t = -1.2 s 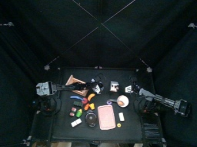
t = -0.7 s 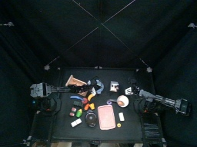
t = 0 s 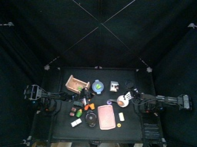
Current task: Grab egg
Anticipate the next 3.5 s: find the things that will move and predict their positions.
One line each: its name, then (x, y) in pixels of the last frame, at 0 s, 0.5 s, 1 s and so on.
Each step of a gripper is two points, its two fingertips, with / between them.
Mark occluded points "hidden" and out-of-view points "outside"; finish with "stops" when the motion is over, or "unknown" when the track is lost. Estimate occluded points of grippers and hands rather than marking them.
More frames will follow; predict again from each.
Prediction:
left gripper: (87, 105)/(90, 103) (84, 107)/(87, 106) (83, 110)/(86, 107) (85, 111)/(87, 108) (87, 110)/(88, 106) stops
right gripper: (125, 99)/(124, 96) (125, 102)/(125, 99) (125, 108)/(125, 102) (125, 112)/(127, 102) (124, 111)/(128, 100) (123, 111)/(127, 100) (122, 109)/(126, 99) (121, 109)/(125, 99)

